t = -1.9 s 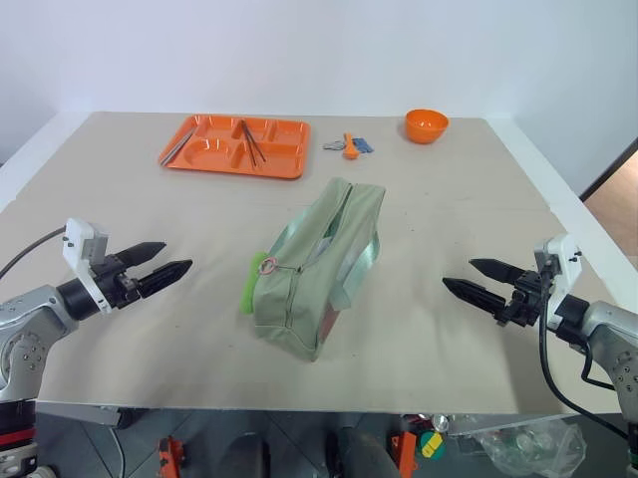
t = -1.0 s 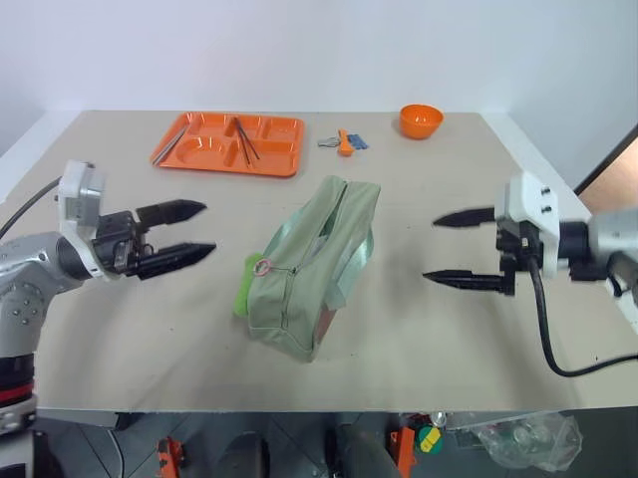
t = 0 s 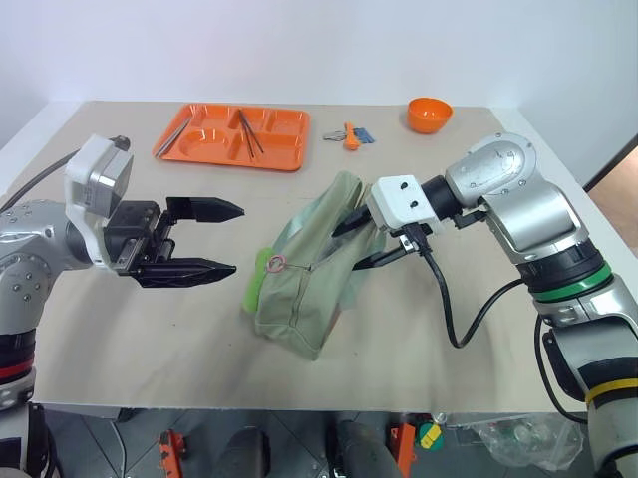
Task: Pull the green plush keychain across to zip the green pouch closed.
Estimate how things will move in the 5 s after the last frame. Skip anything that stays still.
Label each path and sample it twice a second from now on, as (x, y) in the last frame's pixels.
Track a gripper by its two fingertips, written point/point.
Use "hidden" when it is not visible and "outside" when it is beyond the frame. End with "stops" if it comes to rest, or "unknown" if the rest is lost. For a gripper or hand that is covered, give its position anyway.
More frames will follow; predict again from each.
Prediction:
green zippered pouch: (315, 265) (312, 261) (328, 173) (334, 158) (314, 207) (306, 205) (298, 215) (293, 219) (288, 223) (283, 223) (281, 224)
green plush keychain: (258, 280) (258, 273) (292, 116) (309, 87) (283, 152) (273, 145) hidden hidden hidden hidden hidden
left gripper: (245, 212)/(237, 269) (247, 212)/(241, 268) (244, 192)/(236, 251) (238, 179)/(229, 239) (231, 171)/(221, 230) (229, 169)/(218, 227) (223, 163)/(210, 219) (187, 153)/(173, 198) (152, 142)/(137, 176) (153, 178)/(148, 211) (161, 200)/(166, 231)
right gripper: (332, 236)/(352, 269) (349, 245)/(356, 256) (343, 167)/(343, 175) (339, 158)/(336, 165) (317, 209)/(314, 214) (306, 201)/(303, 207) (297, 213)/(294, 220) (341, 195)/(333, 213) (385, 176)/(372, 206) (373, 206)/(358, 235) (357, 210)/(348, 228)

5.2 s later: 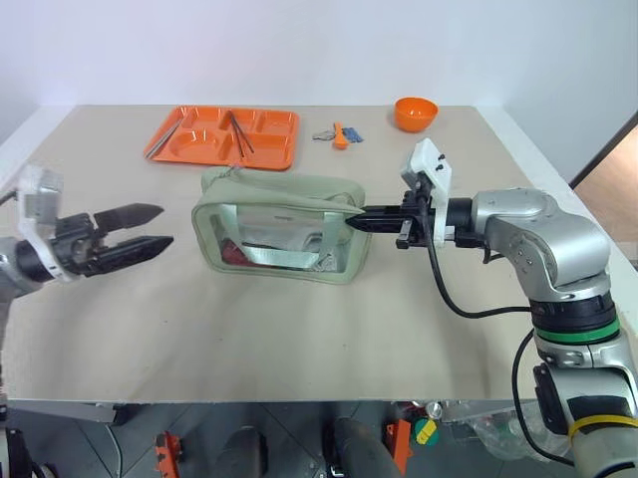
green zippered pouch: (281, 224) (279, 224) (279, 224) (279, 224) (280, 225) (280, 226) (279, 232) (277, 240) stops
green plush keychain: hidden hidden hidden hidden hidden hidden hidden (233, 215) (242, 199) (242, 196) (246, 180)
left gripper: (164, 209)/(174, 239) (189, 215)/(203, 246) (190, 201)/(206, 228) (183, 186)/(201, 211) (169, 162)/(196, 183) (178, 150)/(210, 171) (197, 165)/(216, 187) (217, 189)/(216, 214) (228, 175)/(226, 199) (223, 188)/(221, 194) (226, 166)/(225, 174)
right gripper: (350, 211)/(345, 221) (347, 216)/(342, 225) (346, 220)/(340, 229) (345, 221)/(339, 230) stops

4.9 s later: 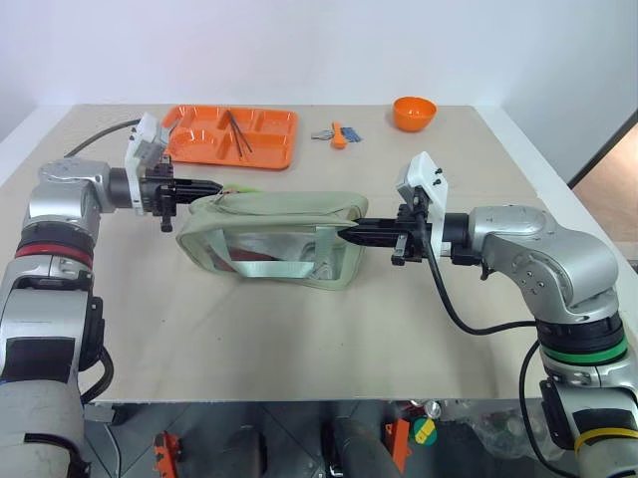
green plush keychain: (242, 194) (255, 159) (257, 198) (244, 223) (241, 225) (239, 226) (237, 230) (233, 228) (233, 230) (230, 233) (236, 231)
left gripper: (223, 186)/(221, 190) (234, 134)/(235, 148) (241, 157)/(242, 176) (221, 125)/(225, 169) (167, 163)/(170, 191) (171, 209)/(179, 235) (190, 218)/(197, 234) (199, 223)/(202, 228) (202, 224)/(205, 230) (206, 223)/(208, 230) (213, 221)/(215, 228)
right gripper: (342, 224)/(337, 233) (342, 223)/(337, 232) (342, 221)/(337, 230) (340, 222)/(335, 231) (338, 224)/(332, 234) (335, 225)/(329, 235) (335, 225)/(329, 236) (335, 224)/(329, 234) (342, 211)/(328, 245) (382, 177)/(368, 222) (286, 191)/(271, 229)

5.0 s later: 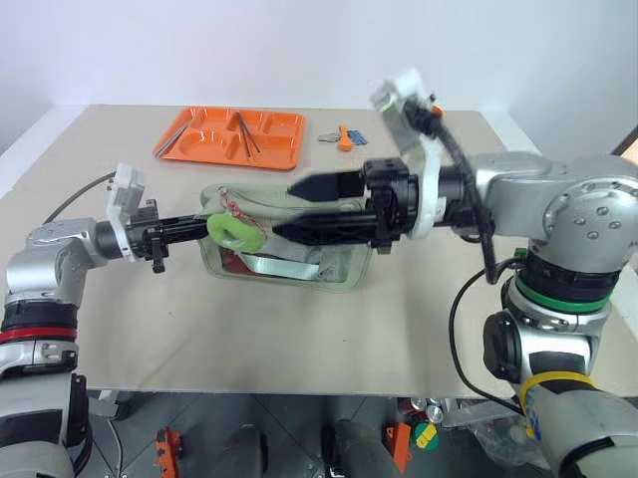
green zippered pouch: (285, 236) (285, 236) (286, 233) (286, 232) (288, 221) stops
green plush keychain: (236, 231) (237, 230) (239, 227) (237, 227) (231, 209) (221, 158) (253, 166) (281, 171) (291, 159) (262, 181) (296, 174)
left gripper: (213, 221)/(215, 228) (214, 220)/(216, 227) (216, 219)/(218, 226) (216, 218)/(218, 225) (215, 220)/(218, 228) (225, 218)/(229, 223) stops
right gripper: (286, 191)/(271, 229) (286, 245)/(258, 269) (266, 222)/(238, 248) (256, 221)/(244, 233) (249, 204)/(243, 212) (235, 148)/(230, 155) (270, 153)/(264, 161) (300, 152)/(293, 161) (309, 140)/(303, 149) (284, 165)/(276, 177) (312, 153)/(307, 165)

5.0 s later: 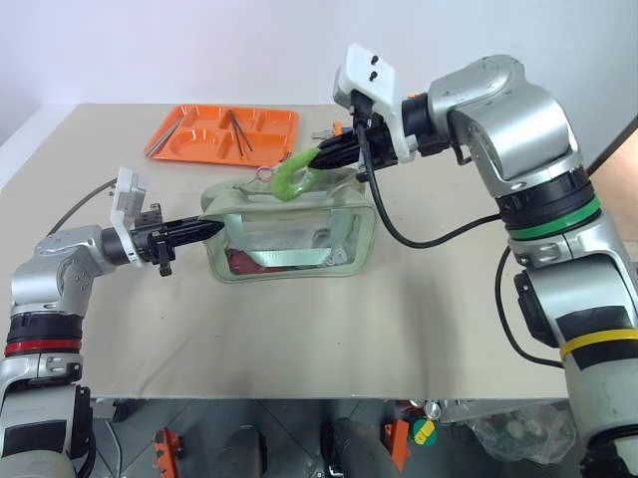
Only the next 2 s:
green plush keychain: (296, 174) (315, 158) (391, 156) (419, 207) (391, 248)
right gripper: (312, 153)/(307, 165) (333, 133)/(328, 147) (412, 141)/(404, 153) (437, 201)/(433, 207) (401, 253)/(399, 259)

